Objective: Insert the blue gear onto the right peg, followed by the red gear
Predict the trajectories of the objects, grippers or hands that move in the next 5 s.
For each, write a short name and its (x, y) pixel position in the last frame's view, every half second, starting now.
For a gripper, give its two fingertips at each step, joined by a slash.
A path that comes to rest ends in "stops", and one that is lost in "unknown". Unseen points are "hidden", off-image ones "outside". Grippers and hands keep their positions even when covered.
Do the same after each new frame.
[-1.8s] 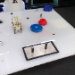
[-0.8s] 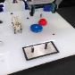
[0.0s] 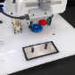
blue gear: (37, 28) (37, 28) (38, 28) (41, 28) (44, 28) (47, 30) (49, 34) (50, 42) (49, 43) (48, 42) (48, 41)
two-finger robot gripper: (31, 28)/(49, 25) (31, 30)/(48, 27) (32, 32)/(48, 29) (34, 32)/(50, 29) (37, 31)/(51, 29) (40, 34)/(55, 31) (41, 40)/(58, 36) (42, 47)/(59, 43) (41, 48)/(58, 44) (41, 47)/(57, 44) (40, 47)/(56, 43)

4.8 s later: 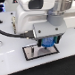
two-finger robot gripper: (40, 47)/(56, 43) (40, 47)/(56, 43) (39, 47)/(56, 44) (40, 47)/(57, 44) (40, 47)/(57, 43) (41, 47)/(58, 43) (41, 47)/(58, 43) (40, 48)/(57, 44) (41, 47)/(58, 43) (41, 46)/(58, 43) (41, 47)/(58, 43)

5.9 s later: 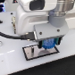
blue gear: (49, 43) (49, 44) (49, 44) (49, 43) (48, 44) (47, 46) (46, 47) (46, 48) stops
two-finger robot gripper: (41, 48)/(58, 45) (41, 49)/(58, 45) (41, 49)/(58, 45) (41, 48)/(58, 45) (40, 50)/(57, 46) (39, 51)/(57, 47) (37, 52)/(58, 48) (37, 46)/(60, 42) (37, 36)/(59, 32) (35, 27)/(55, 24) (33, 22)/(51, 19)

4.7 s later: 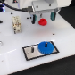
red gear: (43, 22) (43, 22) (43, 22) (43, 22) (43, 22) (44, 22) (46, 19) (50, 14) (55, 14) (58, 17) (60, 23)
two-finger robot gripper: (34, 24)/(53, 21) (33, 20)/(51, 18) (34, 22)/(51, 20) (34, 25)/(50, 22) (36, 24)/(50, 22) (39, 24)/(49, 23) (42, 21)/(51, 20) (45, 17)/(55, 15) (49, 17)/(60, 15) (52, 20)/(64, 18) (53, 27)/(66, 24)

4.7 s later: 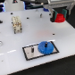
red gear: (60, 18) (59, 25) (58, 33) (54, 38) (52, 40) (50, 42) (50, 41) (49, 42) stops
two-finger robot gripper: (53, 22)/(66, 20) (53, 30)/(66, 27) (51, 37)/(64, 34) (47, 41)/(61, 39) (45, 43)/(59, 41) (43, 45)/(56, 43) (43, 45)/(57, 42) (42, 46)/(56, 43) (42, 46)/(55, 43) stops

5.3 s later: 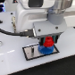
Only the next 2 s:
red gear: (49, 42) (48, 42) (48, 42) (48, 43) (48, 43)
two-finger robot gripper: (42, 45)/(55, 43) (42, 46)/(55, 43) (41, 46)/(55, 43) (41, 47)/(54, 44) (41, 47)/(54, 44)

